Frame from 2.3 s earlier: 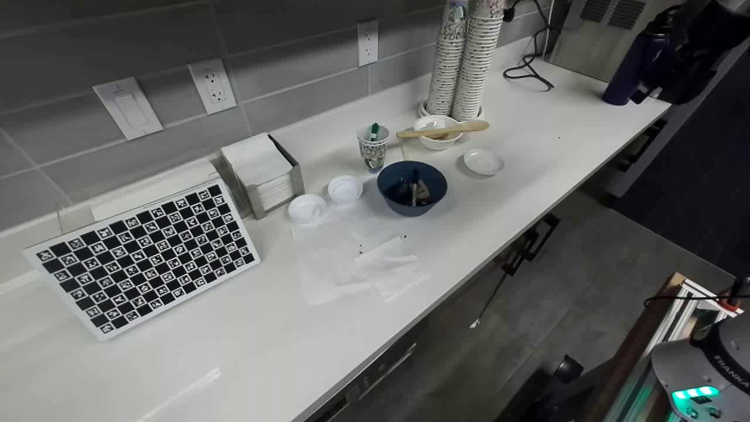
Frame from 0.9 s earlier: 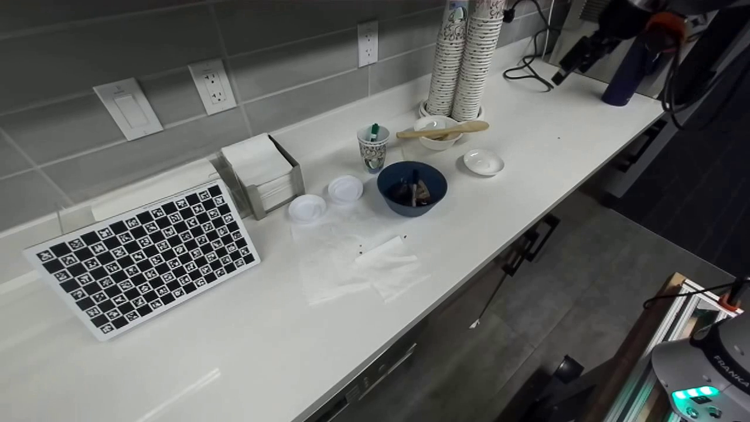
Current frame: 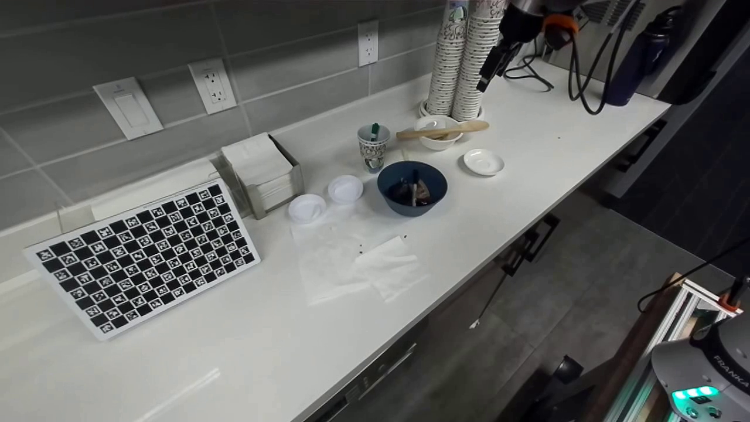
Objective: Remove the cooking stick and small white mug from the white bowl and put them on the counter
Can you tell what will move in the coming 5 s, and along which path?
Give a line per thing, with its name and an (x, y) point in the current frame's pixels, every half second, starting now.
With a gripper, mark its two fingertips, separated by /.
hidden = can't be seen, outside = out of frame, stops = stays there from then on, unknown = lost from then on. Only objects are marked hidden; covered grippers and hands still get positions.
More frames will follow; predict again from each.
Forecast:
wooden cooking spoon: (446, 129) (446, 129) (446, 129) (446, 129) (446, 129) (446, 129) (446, 129) (446, 129) (446, 129) (449, 131) (462, 134)
white bowl: (438, 132) (438, 132) (438, 132) (438, 132) (438, 132) (438, 132) (438, 132) (438, 132) (438, 132) (440, 131) (454, 134)
gripper: (498, 74)/(481, 89) (478, 85)/(458, 97) (462, 94)/(439, 103) (451, 102)/(429, 111) (454, 103)/(433, 115) (457, 106)/(440, 120) (448, 111)/(433, 127) (441, 109)/(426, 124) (435, 118)/(420, 133) (436, 123)/(424, 135) (441, 131)/(435, 136)

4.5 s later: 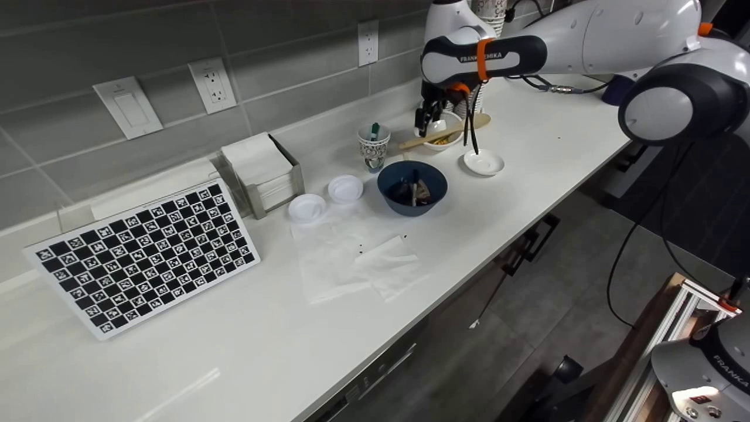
wooden cooking spoon: (448, 131) (461, 133) (457, 135) (457, 135) (457, 135) (457, 135) (457, 137) (458, 139) (466, 145) (478, 153) (489, 161)
small white mug: (436, 128) (446, 129) (445, 128) (446, 128) (446, 129) (449, 130) (451, 131) (452, 133) (445, 128) (433, 120) (421, 112)
white bowl: (439, 131) (453, 133) (458, 134) (458, 134) (458, 134) (459, 134) (459, 135) (457, 136) (455, 136) stops
gripper: (436, 123)/(424, 135) (441, 130)/(434, 135) (443, 124)/(432, 132) (457, 110)/(434, 120) (472, 110)/(446, 116) (476, 117)/(449, 122) (473, 128)/(454, 131) (465, 133)/(461, 133) (463, 118)/(461, 119) (454, 113)/(451, 113) (432, 115)/(429, 115)

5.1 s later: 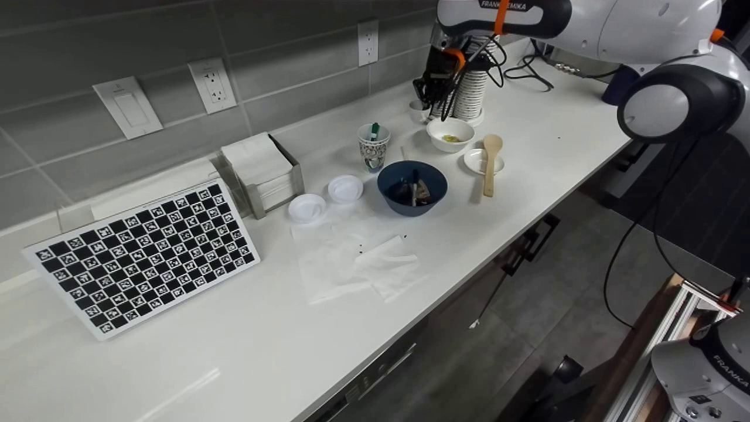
small white mug: (420, 111) (411, 128) (403, 136) stops
gripper: (429, 115)/(426, 115) (417, 131)/(415, 131) (411, 140)/(409, 140) (405, 137)/(402, 137) (409, 136)/(406, 136) (411, 132)/(408, 132) (411, 136)/(409, 136) (418, 135)/(403, 134) (429, 112)/(403, 112) (422, 95)/(401, 98) (420, 94)/(400, 97)

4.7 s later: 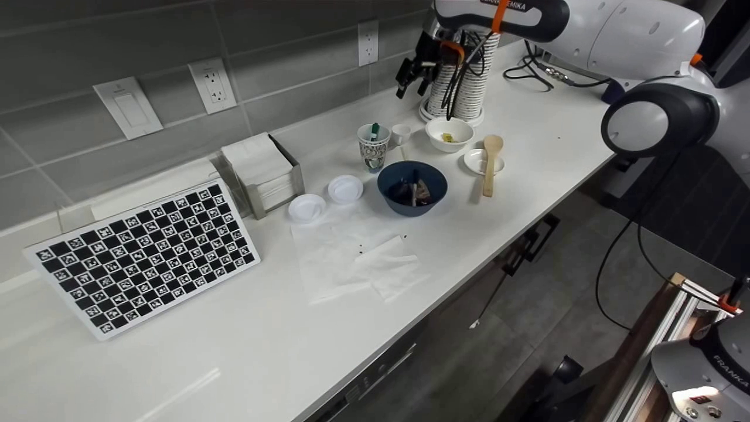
gripper: (420, 95)/(401, 98) (417, 94)/(396, 97) (403, 97)/(382, 97) (398, 107)/(372, 102) (402, 106)/(375, 102) (424, 110)/(397, 106) (417, 105)/(390, 94) (416, 106)/(390, 95) (430, 106)/(403, 98) (446, 110)/(420, 99) (448, 112)/(422, 99)

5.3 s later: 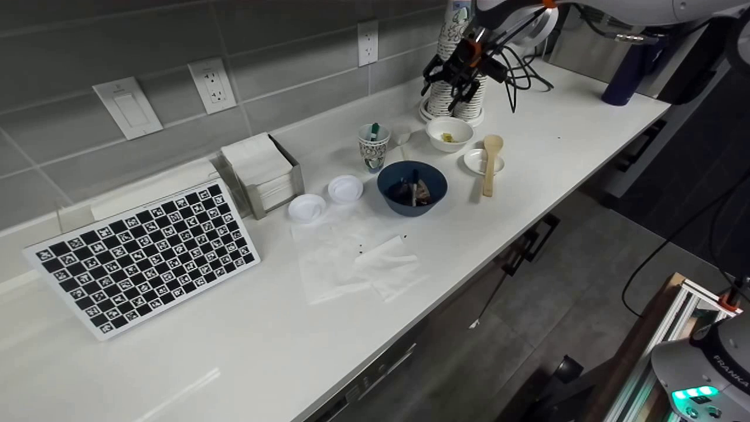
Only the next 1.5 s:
gripper: (449, 110)/(424, 96) (451, 99)/(429, 81) (465, 99)/(446, 76) unknown

